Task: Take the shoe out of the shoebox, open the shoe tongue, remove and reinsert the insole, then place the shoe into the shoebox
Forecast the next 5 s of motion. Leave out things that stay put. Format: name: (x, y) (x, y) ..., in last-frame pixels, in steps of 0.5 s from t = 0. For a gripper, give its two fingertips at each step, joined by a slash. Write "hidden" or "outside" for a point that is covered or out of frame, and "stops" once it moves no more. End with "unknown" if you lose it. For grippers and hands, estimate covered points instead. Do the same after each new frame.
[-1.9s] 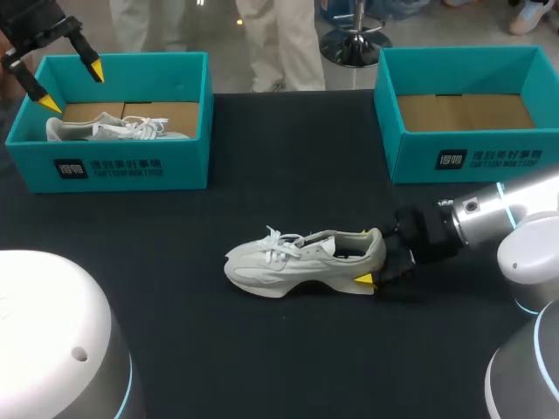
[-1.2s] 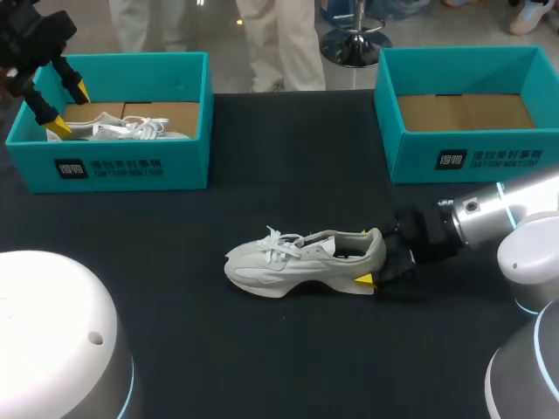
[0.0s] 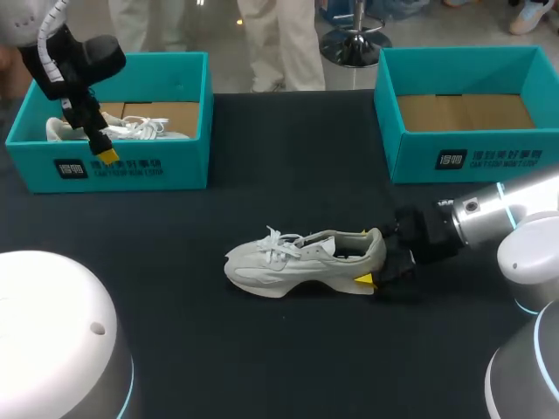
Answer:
robot's left gripper: (102, 131)/(111, 160) (115, 131)/(139, 155) (143, 155)/(182, 171) (186, 179)/(227, 195) (222, 205)/(264, 221) (237, 208)/(279, 225) (238, 209)/(283, 222) (264, 226)/(311, 233) (285, 234)/(332, 239) (298, 240)/(344, 244) (291, 244)/(336, 249)

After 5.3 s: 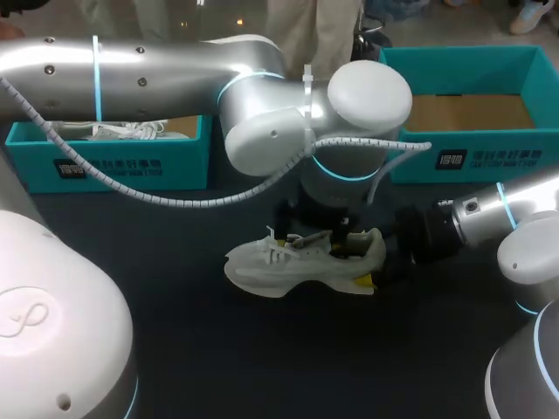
robot's left gripper: (284, 244)/(327, 247) (288, 240)/(314, 242) (300, 243)/(302, 243) (278, 238)/(280, 238) (257, 243)/(259, 243) (250, 252)/(252, 252) (240, 251)/(272, 245) (244, 232)/(289, 237) (264, 210)/(297, 231) (279, 201)/(294, 235) (290, 202)/(294, 233)

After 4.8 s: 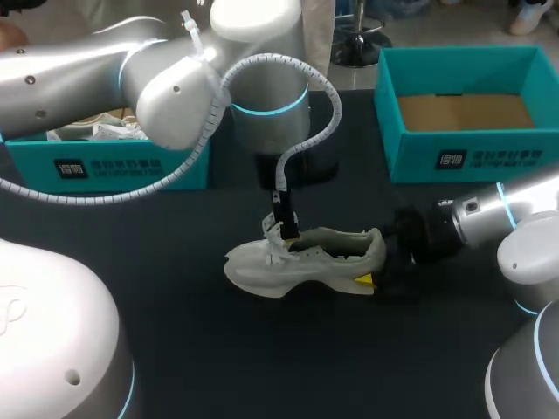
robot's left gripper: (286, 201)/(290, 239) (308, 212)/(309, 226) (334, 241)/(334, 242) (338, 249)/(338, 250) (340, 253)/(340, 254) (332, 259)/(332, 259) (328, 273)/(328, 274) (331, 271)/(328, 278) (330, 270)/(328, 280) (331, 273)/(331, 274) (329, 268)/(329, 270)

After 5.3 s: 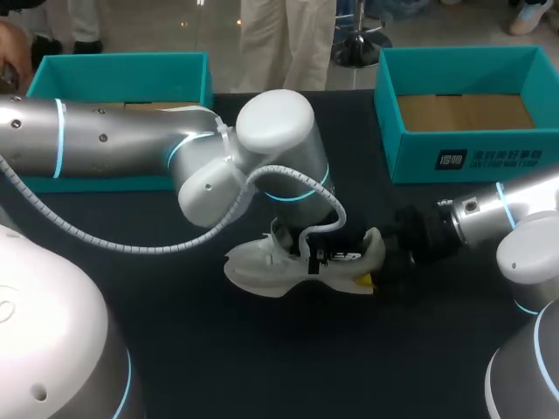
blue and black insole: (307, 263) (307, 259) (308, 257) (310, 255) (313, 253) (316, 251) (319, 250) (320, 249) (321, 249) (323, 246) (326, 244)
robot's left gripper: (327, 265)/(327, 266) (320, 255)/(320, 256) (320, 251)/(319, 252) (330, 245)/(330, 245) (321, 242)/(321, 243) (333, 241)/(333, 242) (341, 237)/(339, 246) (339, 240)/(338, 255) (337, 240)/(338, 254) (340, 246)/(340, 248) (340, 235)/(340, 236)

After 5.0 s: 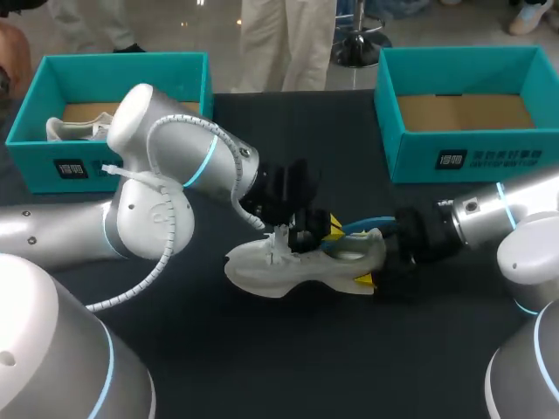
blue and black insole: (326, 244) (331, 235) (343, 219) (358, 206) (361, 202) (362, 202) (368, 195) (367, 183) (354, 170) (342, 162) (332, 155)
robot's left gripper: (340, 235)/(340, 236) (341, 223)/(341, 224) (351, 207)/(351, 209) (362, 192)/(361, 193) (366, 187)/(366, 189) (366, 187)/(366, 188) (370, 183)/(370, 184) (369, 161)/(369, 162) (351, 140)/(351, 140) (331, 126)/(330, 126) (314, 107)/(313, 107)

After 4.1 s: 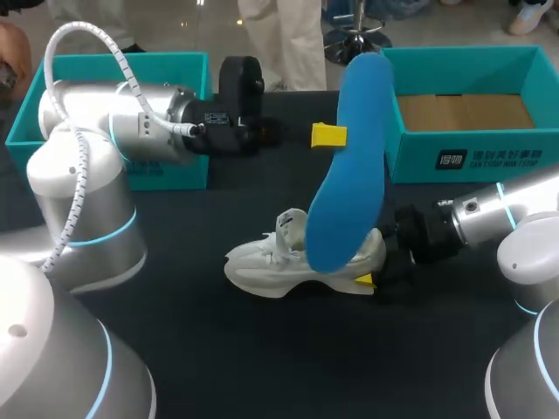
blue and black insole: (351, 168) (340, 161) (330, 154) (319, 147) stops
robot's left gripper: (346, 138)/(346, 138) (327, 122)/(327, 122) (311, 107)/(310, 107) (302, 110)/(301, 110) stops
robot's right gripper: (356, 281)/(352, 250) (356, 281)/(352, 250) (356, 281)/(352, 250) (356, 281)/(352, 250) (356, 282)/(352, 250) (356, 285)/(351, 247) (360, 278)/(356, 239) (366, 275)/(366, 237) (366, 271)/(367, 233) (366, 266)/(369, 228) (362, 257)/(366, 220)

